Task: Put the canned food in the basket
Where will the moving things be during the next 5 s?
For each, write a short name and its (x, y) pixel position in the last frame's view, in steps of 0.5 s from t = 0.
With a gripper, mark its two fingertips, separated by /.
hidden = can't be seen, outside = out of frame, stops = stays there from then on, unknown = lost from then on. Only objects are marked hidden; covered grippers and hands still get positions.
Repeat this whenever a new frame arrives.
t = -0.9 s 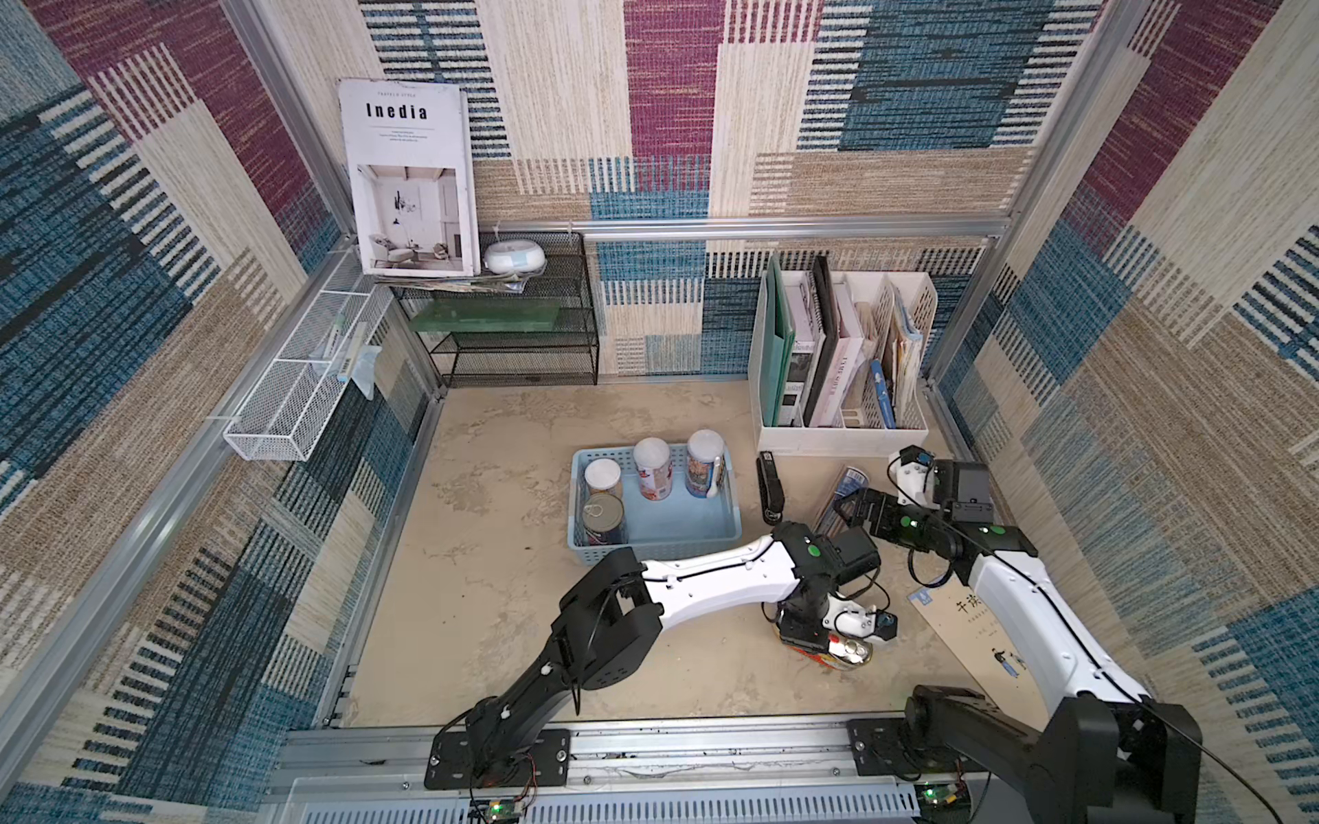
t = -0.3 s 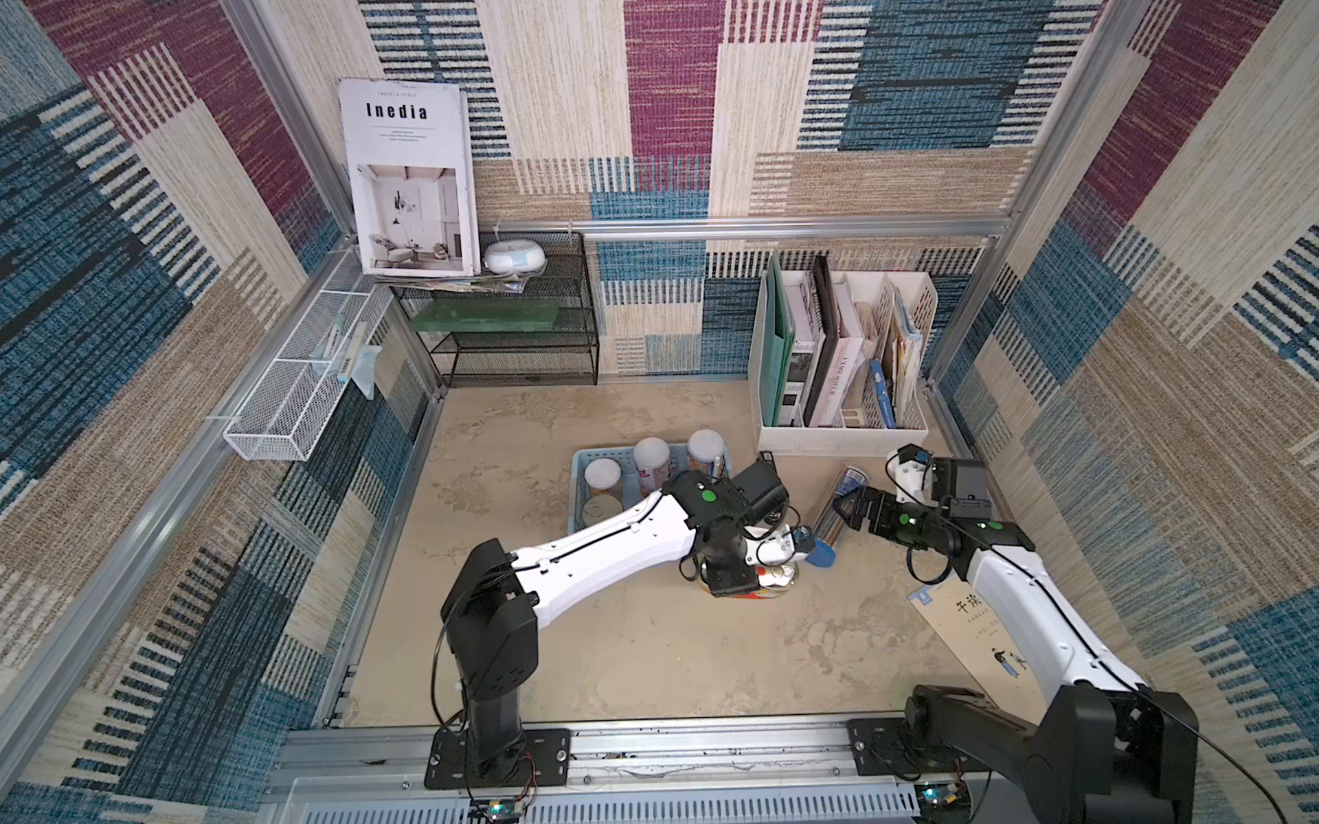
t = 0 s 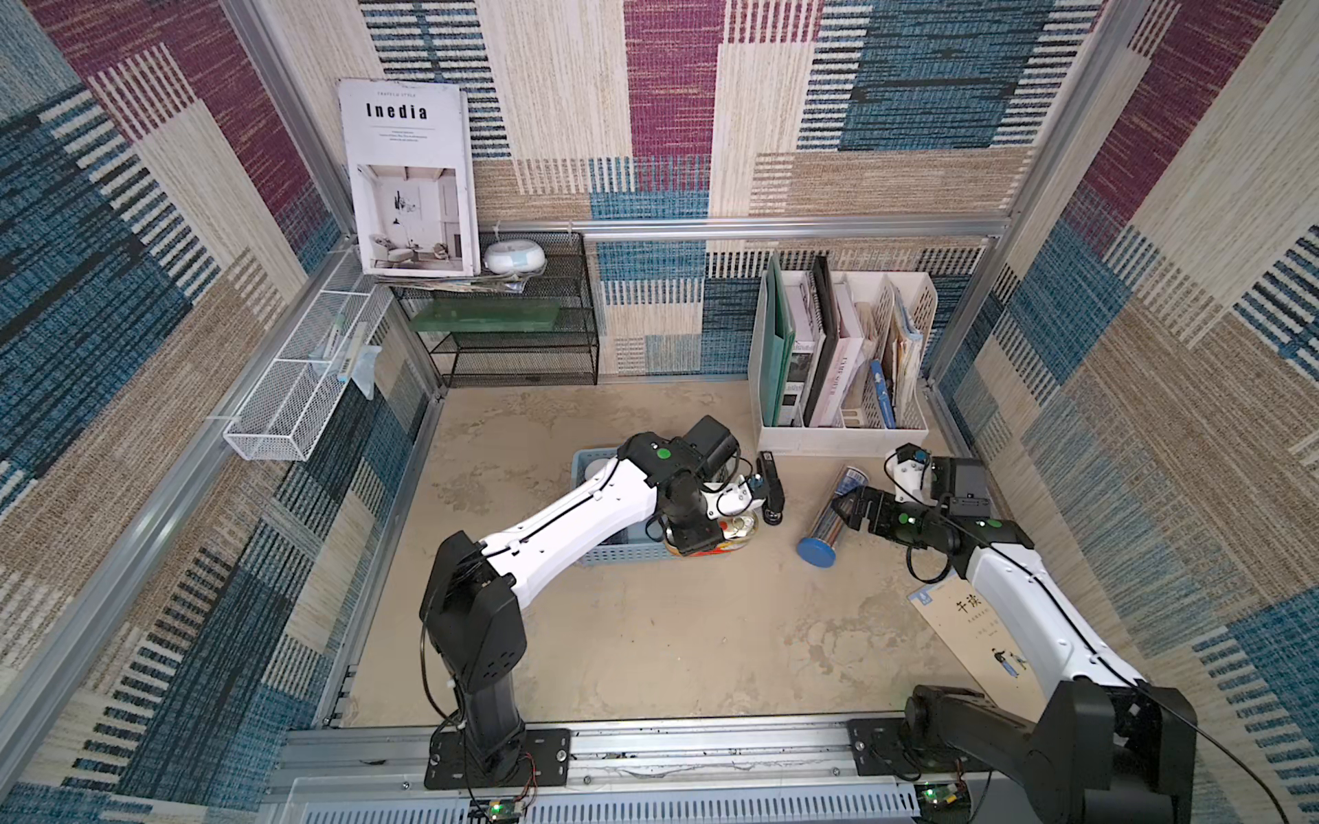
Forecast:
oval gold food can: (711, 534) (690, 507) (684, 517) stops
robot's left gripper: (700, 516)/(711, 548) (680, 494)/(693, 520) (673, 506)/(684, 530) (671, 509)/(687, 543) (669, 486)/(691, 528) (595, 453)/(643, 490) (477, 502)/(538, 494) (471, 515)/(527, 503) (491, 506)/(543, 500) stops
robot's right gripper: (833, 503)/(874, 516) (832, 507)/(874, 520) (831, 510)/(872, 524) (831, 512)/(872, 525) (830, 511)/(870, 524) (848, 479)/(893, 486) (861, 477)/(914, 479) stops

